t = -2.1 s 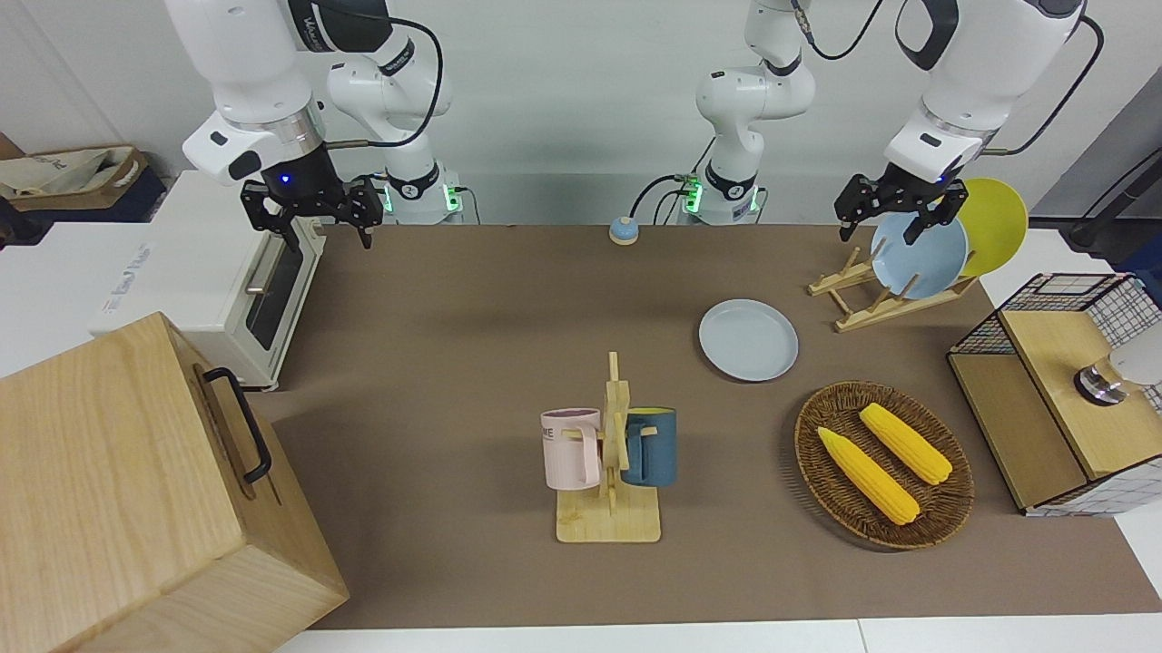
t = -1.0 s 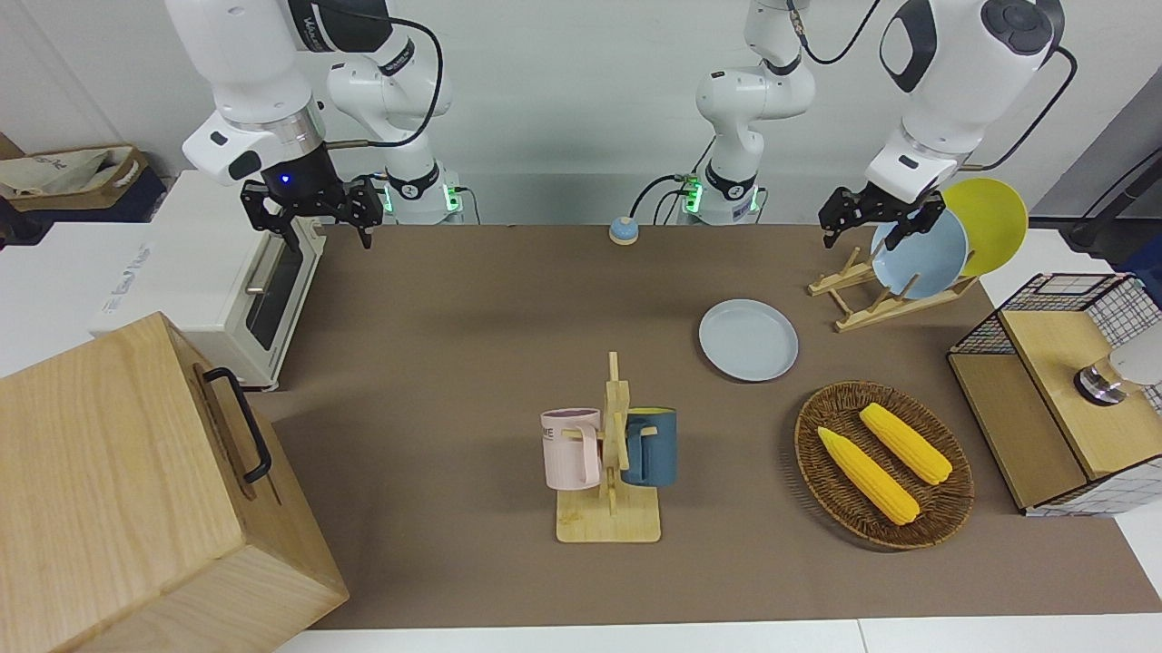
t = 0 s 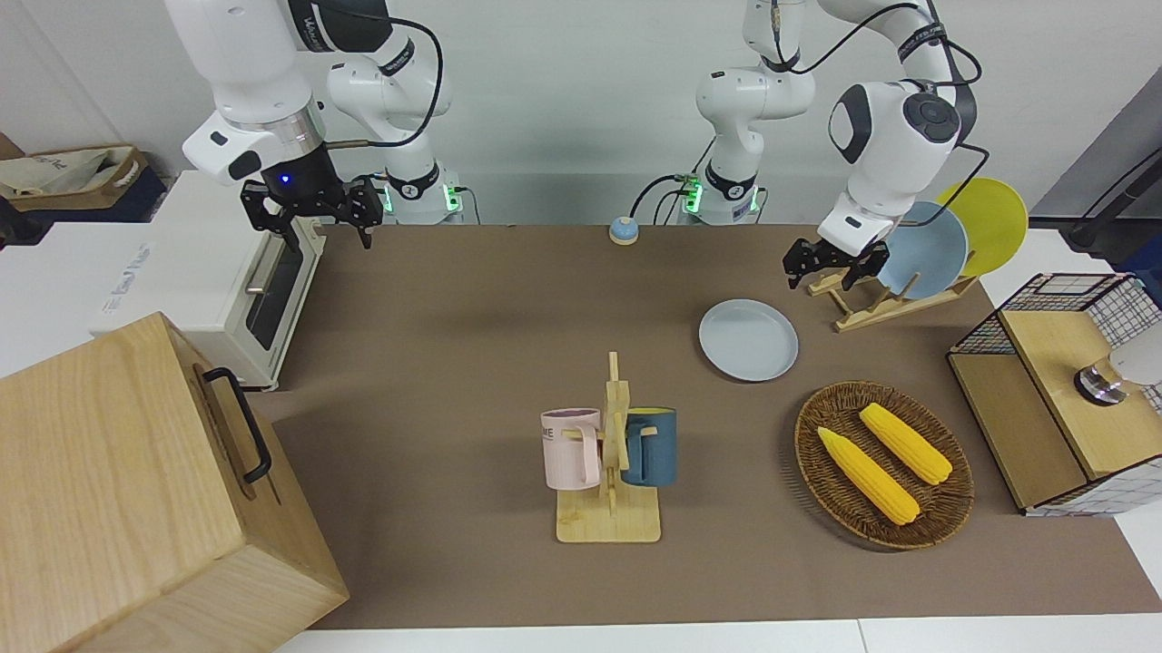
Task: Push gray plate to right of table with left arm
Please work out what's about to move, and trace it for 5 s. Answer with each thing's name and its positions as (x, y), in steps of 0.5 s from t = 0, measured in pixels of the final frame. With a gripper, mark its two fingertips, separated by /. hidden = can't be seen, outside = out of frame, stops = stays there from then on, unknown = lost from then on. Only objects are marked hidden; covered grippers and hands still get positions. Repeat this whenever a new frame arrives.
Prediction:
gray plate: (748, 339) (748, 339) (748, 339) (748, 339) (748, 339) (747, 338) (746, 337) (724, 337) (676, 337) (653, 336) (609, 332)
right gripper: (792, 287)/(844, 290) (783, 300)/(832, 300) (773, 314)/(820, 312) (774, 322)/(810, 320) (777, 330)/(801, 328) (781, 335)/(793, 333) (782, 336)/(790, 334) (761, 336)/(768, 334) (714, 336)/(722, 334) (691, 334)/(698, 332) (647, 329)/(655, 327)

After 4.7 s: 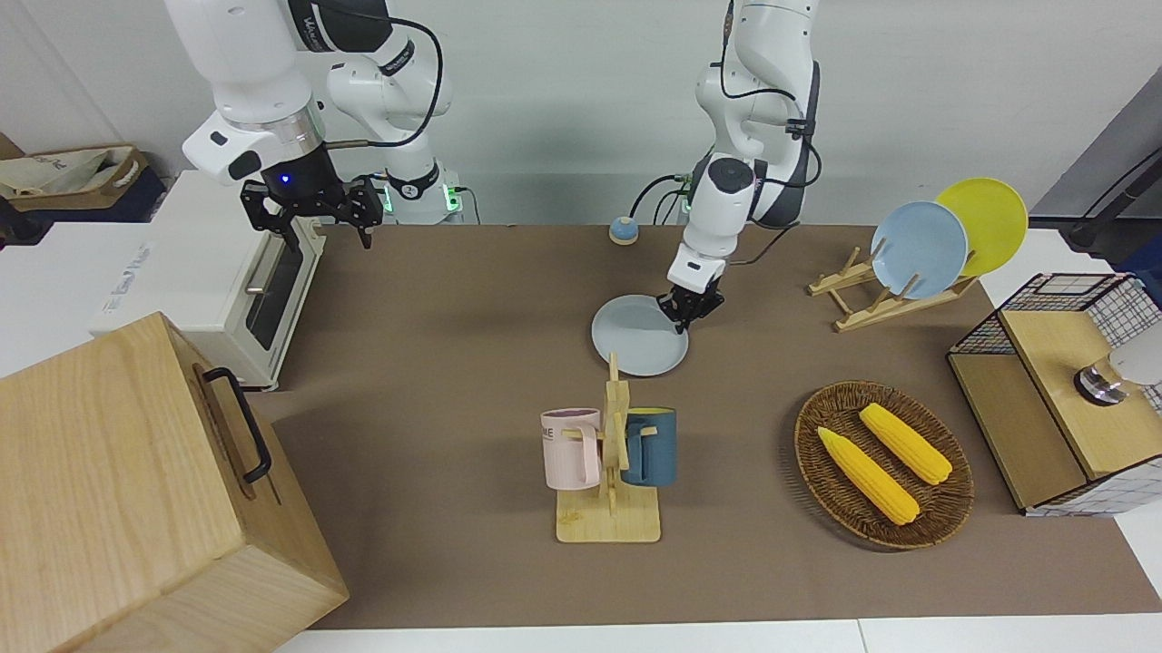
gray plate: (639, 334) (583, 330) (546, 328) (510, 325) (472, 319) stops
right gripper: (677, 332)/(685, 330) (621, 327)/(628, 325) (584, 322)/(592, 320) (548, 317)/(556, 315) (510, 310)/(517, 308) (510, 310)/(517, 308) (499, 311)/(528, 305) (502, 309)/(550, 301) (548, 302)/(598, 295) (614, 294)/(668, 288) (680, 285)/(737, 280)

